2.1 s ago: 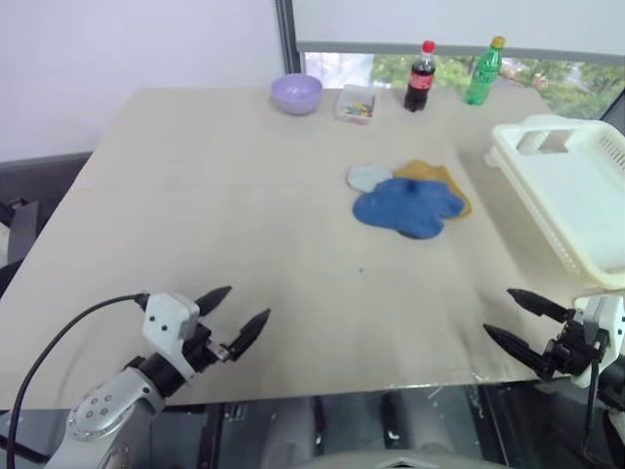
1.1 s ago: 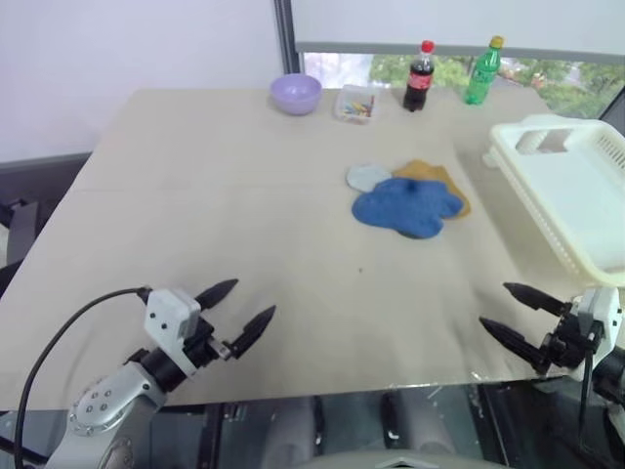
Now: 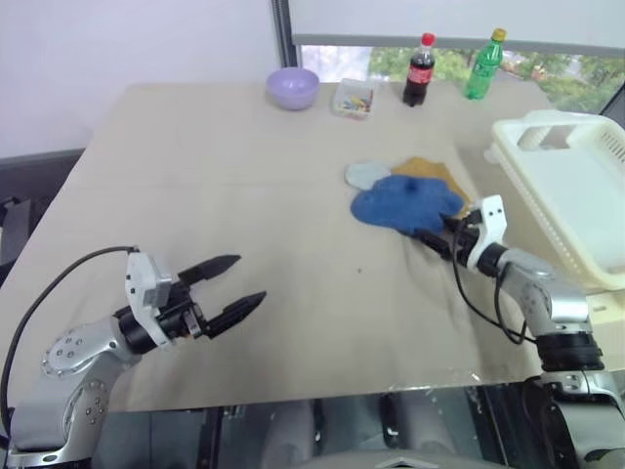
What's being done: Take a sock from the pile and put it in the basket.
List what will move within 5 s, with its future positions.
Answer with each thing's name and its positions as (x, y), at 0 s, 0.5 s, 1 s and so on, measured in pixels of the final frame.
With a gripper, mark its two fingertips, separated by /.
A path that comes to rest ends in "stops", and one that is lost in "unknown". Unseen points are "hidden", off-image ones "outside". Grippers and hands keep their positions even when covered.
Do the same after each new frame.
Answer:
blue sock: (396, 212) (396, 211) (376, 234) (371, 263) (385, 287) (377, 291) stops
blue sock: (418, 195) (418, 195) (418, 195) (418, 195) (418, 195) (418, 195) (418, 195) (417, 195) (408, 192) (375, 202) (353, 217)
left gripper: (241, 256)/(267, 291) (241, 254)/(268, 288) (243, 253)/(269, 288) (246, 255)/(272, 290) (252, 256)/(277, 292) (253, 258)/(278, 293) (256, 244)/(281, 282) (264, 244)/(287, 287) (268, 245)/(288, 289) (268, 244)/(289, 288) (266, 240)/(288, 281)
right gripper: (436, 215)/(405, 230) (431, 210)/(418, 217) (403, 245)/(397, 251) (401, 272)/(396, 278) (424, 275)/(419, 280) (445, 246)/(426, 267) (476, 190)/(443, 197) (460, 199)/(450, 200) (435, 196)/(431, 200) (385, 208)/(380, 214) (368, 223)/(363, 228)

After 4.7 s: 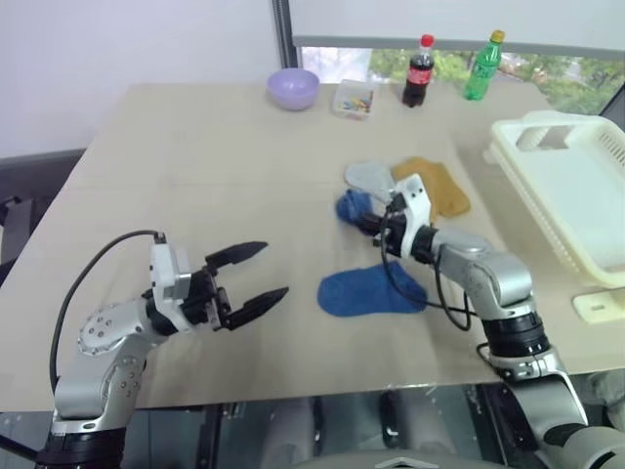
blue sock: (357, 210) (351, 222) (344, 234) (341, 234) (341, 234) (348, 249) (357, 268) (366, 287) (372, 288) (376, 286) (377, 286)
left gripper: (269, 243)/(289, 287) (264, 238)/(288, 277) (260, 234)/(287, 266) (272, 224)/(302, 241) (292, 231)/(299, 237) (300, 253)/(302, 257) (304, 278)/(307, 282) (309, 302)/(311, 307) (320, 298)/(324, 302) (329, 285)/(333, 290) (334, 281)/(338, 287)
right gripper: (360, 218)/(355, 224) (373, 226)/(368, 231) (385, 234)/(381, 238) (380, 238)/(377, 242) (380, 238)/(376, 242) (390, 248)/(387, 252) (404, 261)/(400, 265) (417, 274)/(414, 278) (419, 276)/(416, 280) (420, 274)/(415, 280) (418, 255)/(407, 275)

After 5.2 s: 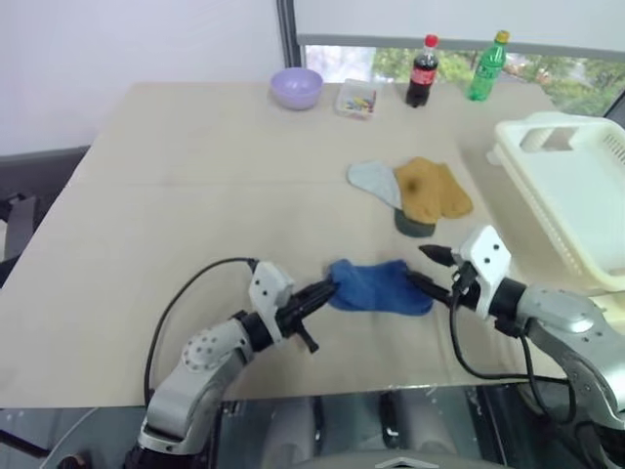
blue sock: (379, 290) (380, 290) (378, 289) (376, 287) (377, 288) (379, 291) (383, 291) (389, 292) stops
blue sock: (378, 285) (379, 285) (377, 285) (374, 285) (375, 286) (377, 288) (380, 288) (394, 286) (397, 287) (405, 287) (408, 290)
left gripper: (336, 279)/(340, 285) (337, 276)/(341, 282) (326, 275)/(337, 289) (312, 277)/(330, 298) (317, 286)/(332, 301) (330, 278)/(344, 288) (341, 280)/(352, 294) (369, 270)/(374, 275) (380, 275)/(385, 278) (395, 274)/(400, 277) (403, 272)/(408, 273)
right gripper: (418, 247)/(404, 273) (386, 266)/(383, 293) (379, 281)/(378, 293) (379, 273)/(377, 290) (382, 256)/(377, 292) (383, 254)/(375, 297) (378, 256)/(372, 300) (378, 254)/(374, 300) (403, 248)/(394, 292) (441, 229)/(423, 270) (430, 240)/(412, 278)

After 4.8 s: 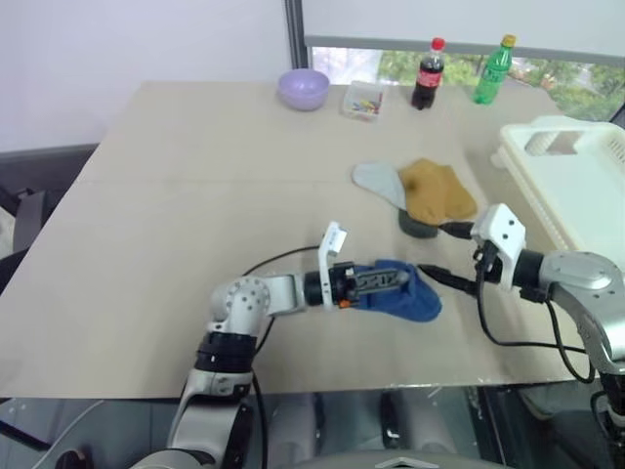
blue sock: (394, 293) (394, 293) (394, 293) (393, 293) (391, 292) (389, 290) (389, 289) (399, 288) (409, 290) (411, 292) (413, 293)
left gripper: (404, 275)/(409, 278) (400, 268)/(407, 266) (365, 279)/(372, 282) (350, 295)/(359, 302) (352, 297)/(364, 307) (355, 300)/(368, 313) (358, 287)/(369, 297) (386, 283)/(394, 288) (409, 286)/(415, 290) (411, 288)/(416, 294) (412, 290)/(418, 297)
right gripper: (436, 227)/(417, 265) (420, 260)/(405, 298) (422, 261)/(407, 299) (423, 262)/(408, 300) (422, 260)/(407, 298) (421, 259)/(406, 297) (419, 258)/(405, 296) (416, 256)/(403, 295) (415, 254)/(402, 290) (416, 248)/(399, 281) (418, 243)/(397, 272)

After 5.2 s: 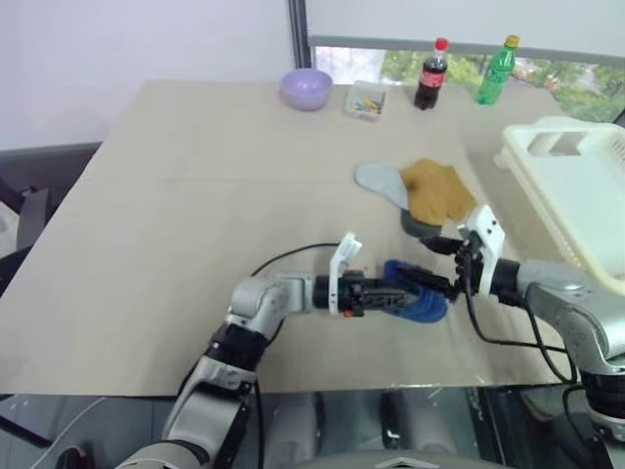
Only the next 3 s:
blue sock: (414, 294) (412, 291) (410, 286) (429, 254) (493, 212) (603, 168) (600, 190)
blue sock: (414, 291) (412, 288) (409, 283) (429, 251) (493, 209) (603, 165) (600, 185)
left gripper: (413, 291)/(419, 298) (401, 284)/(408, 296) (387, 275)/(395, 293) (378, 251)/(389, 278) (401, 221)/(417, 254) (414, 208)/(432, 244) (410, 208)/(427, 244)
right gripper: (419, 240)/(396, 269) (424, 258)/(408, 275) (421, 273)/(414, 281) (441, 247)/(437, 251) (507, 205)/(503, 210) (621, 166)/(617, 173) outside

